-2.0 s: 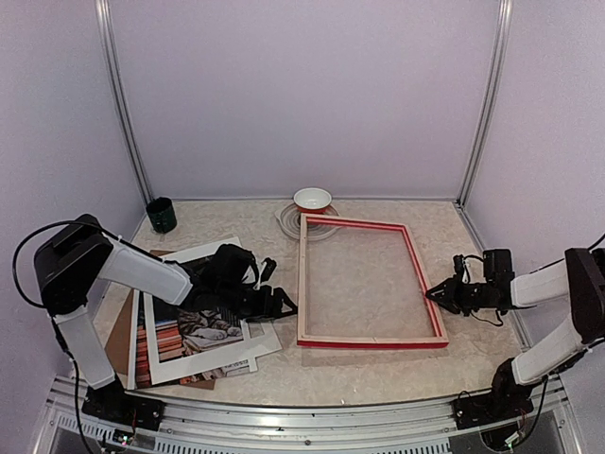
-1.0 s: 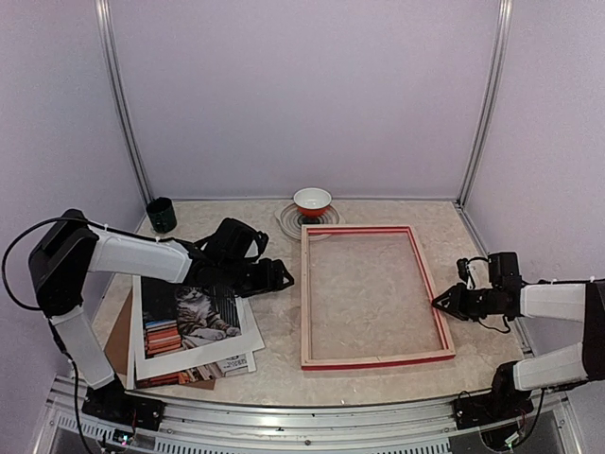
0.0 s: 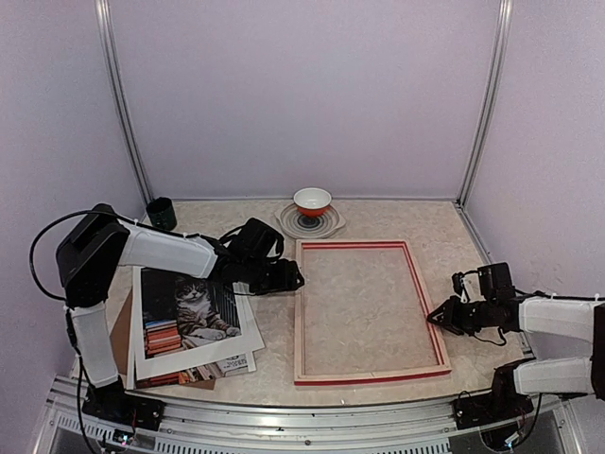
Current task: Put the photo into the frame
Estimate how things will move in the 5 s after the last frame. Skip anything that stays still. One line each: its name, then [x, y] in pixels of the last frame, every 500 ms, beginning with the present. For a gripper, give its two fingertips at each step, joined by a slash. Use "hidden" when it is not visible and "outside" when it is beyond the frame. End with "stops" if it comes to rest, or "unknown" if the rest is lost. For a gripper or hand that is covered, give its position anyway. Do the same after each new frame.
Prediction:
robot's left gripper: [280, 286]/[303, 283] [264, 277]/[290, 272] [193, 267]/[226, 255] [172, 290]/[203, 275] [197, 292]/[228, 277] [225, 291]/[255, 276] [245, 293]/[273, 278] [215, 260]/[243, 241] [172, 295]/[199, 274] [169, 304]/[196, 282] [176, 307]/[203, 286]
robot's right gripper: [429, 318]/[433, 320] [422, 306]/[434, 313] [420, 268]/[444, 277] [353, 240]/[377, 242] [320, 221]/[343, 227] [275, 239]/[298, 242] [272, 249]/[295, 255] [277, 238]/[298, 246] [240, 287]/[262, 290] [241, 301]/[265, 303] [245, 316]/[268, 319]

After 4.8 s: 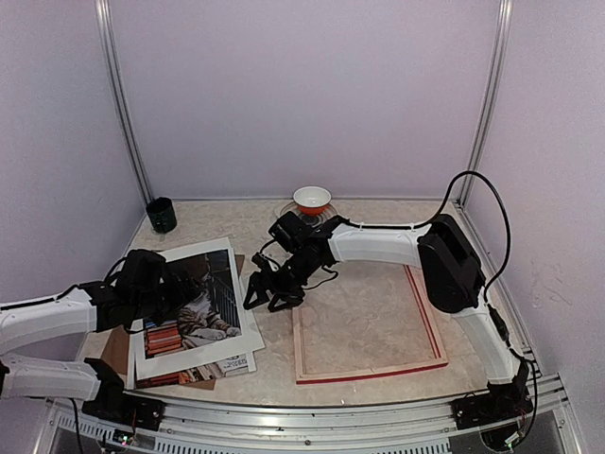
red wooden picture frame: [357, 304] [357, 304] [357, 304] [357, 304] [358, 303] [370, 299] stops
white mat board: [192, 302] [192, 302] [192, 302] [190, 301] [189, 300] [212, 290] [234, 275] [292, 271] [348, 286] stops
robot's left gripper: [174, 306]/[201, 284] [178, 306]/[205, 286] [180, 306]/[207, 286] [179, 302]/[205, 281] [178, 301]/[205, 280] [178, 298]/[204, 277] [179, 299]/[205, 278] [186, 293]/[213, 274] [223, 277]/[251, 260] [257, 272]/[287, 257] [275, 271]/[305, 258]
robot's right gripper: [246, 308]/[270, 311] [242, 327]/[266, 329] [239, 332]/[262, 338] [242, 335]/[261, 346] [251, 338]/[253, 340] [273, 320]/[273, 320] [280, 302]/[280, 302] [347, 305]/[347, 305] [416, 321]/[416, 321] [428, 317]/[448, 320] [412, 269]/[442, 281]

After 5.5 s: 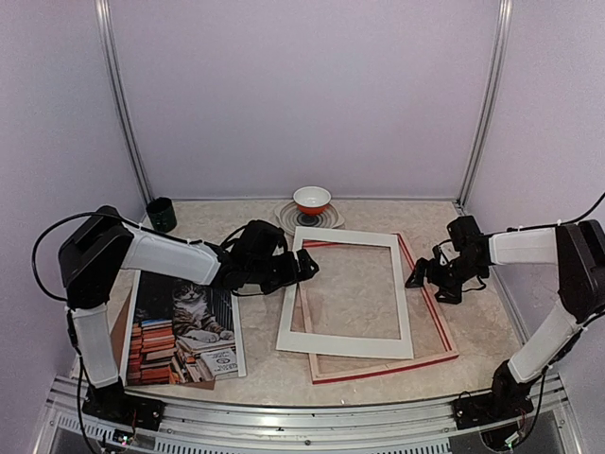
red wooden picture frame: [365, 300] [358, 302] [351, 305] stops
white mat board: [346, 290] [339, 292] [332, 294] [330, 294] [331, 295] [334, 296] [342, 299] stops
robot's left gripper: [287, 281]/[317, 269] [285, 284]/[317, 272] [266, 279]/[300, 269] [265, 299]/[301, 293] [257, 300]/[294, 296] [267, 314]/[304, 313] [277, 322]/[315, 323] [282, 325]/[320, 325] [284, 322]/[322, 322] [287, 315]/[324, 313] [280, 316]/[317, 315]
robot's right gripper: [407, 285]/[434, 299] [405, 288]/[430, 304] [399, 294]/[422, 310] [396, 294]/[420, 310] [396, 294]/[419, 310] [395, 294]/[419, 310] [395, 294]/[419, 310] [396, 293]/[419, 309] [395, 289]/[419, 305] stops

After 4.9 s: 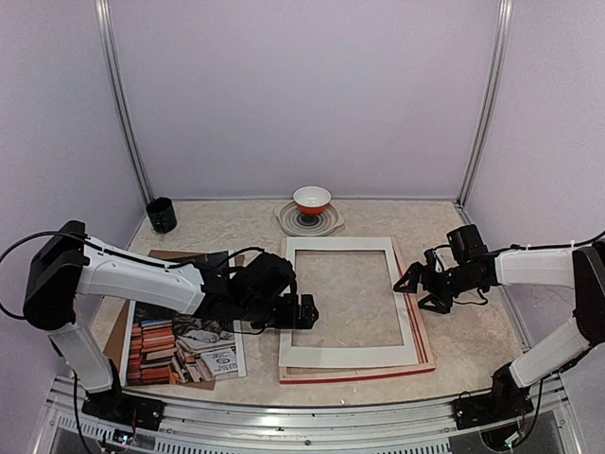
robot's left gripper: [279, 317]/[317, 316] [279, 302]/[316, 301] [280, 307]/[317, 306] [287, 308]/[323, 309] [292, 309]/[328, 310] [302, 227]/[338, 226] [290, 226]/[321, 227] [282, 246]/[312, 247] [273, 252]/[306, 251] [268, 274]/[303, 272] [273, 283]/[308, 281]
robot's right gripper: [394, 288]/[418, 305] [394, 289]/[418, 305] [394, 289]/[418, 305] [394, 289]/[417, 305] [395, 289]/[419, 304] [398, 270]/[424, 283] [401, 253]/[428, 265] [373, 213]/[399, 220] [358, 215]/[380, 219] [350, 227]/[372, 230] [349, 233]/[370, 234]

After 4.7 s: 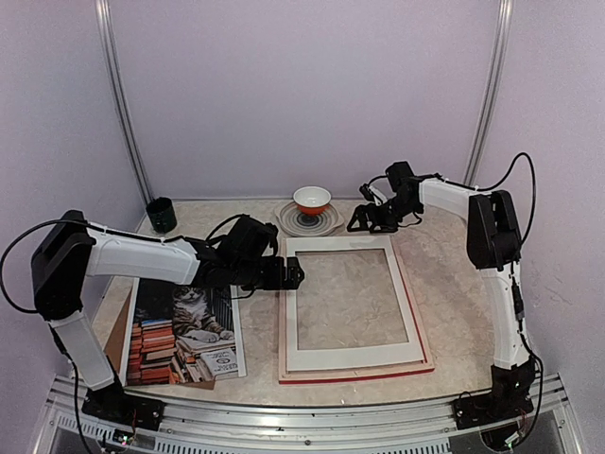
robot's left gripper: [268, 278]/[303, 276] [275, 286]/[310, 284] [278, 291]/[312, 289] [280, 292]/[314, 289] stops
robot's right gripper: [349, 230]/[370, 232] [349, 233]/[370, 234] [349, 238]/[370, 239] [348, 236]/[368, 238] [346, 238]/[367, 239] [343, 230]/[363, 232] [341, 240]/[361, 241] [341, 243]/[360, 242] [338, 229]/[358, 229] [336, 240]/[356, 241] [338, 243]/[358, 243]

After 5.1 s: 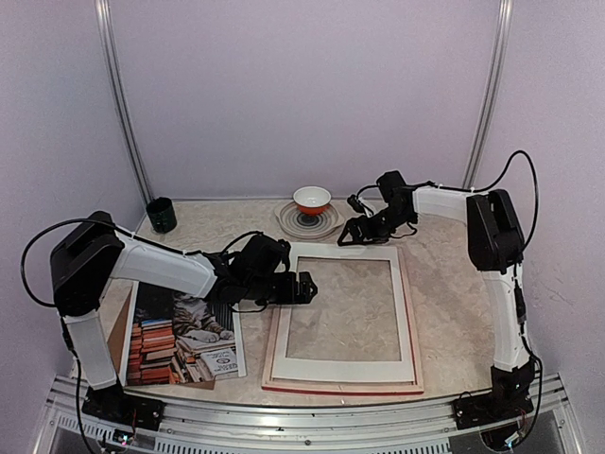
robot's left gripper: [283, 294]/[316, 291] [284, 295]/[317, 292] [284, 296]/[317, 292] [281, 296]/[314, 291] [278, 293]/[311, 287] [277, 294]/[310, 288] [277, 294]/[309, 288] [276, 294]/[308, 286] [267, 296]/[300, 289] [260, 294]/[294, 287] [264, 305]/[298, 299]
robot's right gripper: [339, 244]/[359, 244] [339, 244]/[358, 243] [339, 242]/[357, 241] [338, 247]/[357, 245] [338, 248]/[356, 245] [339, 249]/[355, 246] [340, 255]/[355, 250] [339, 263]/[353, 259] [354, 243]/[377, 241] [382, 278]/[412, 280] [382, 290]/[411, 295]

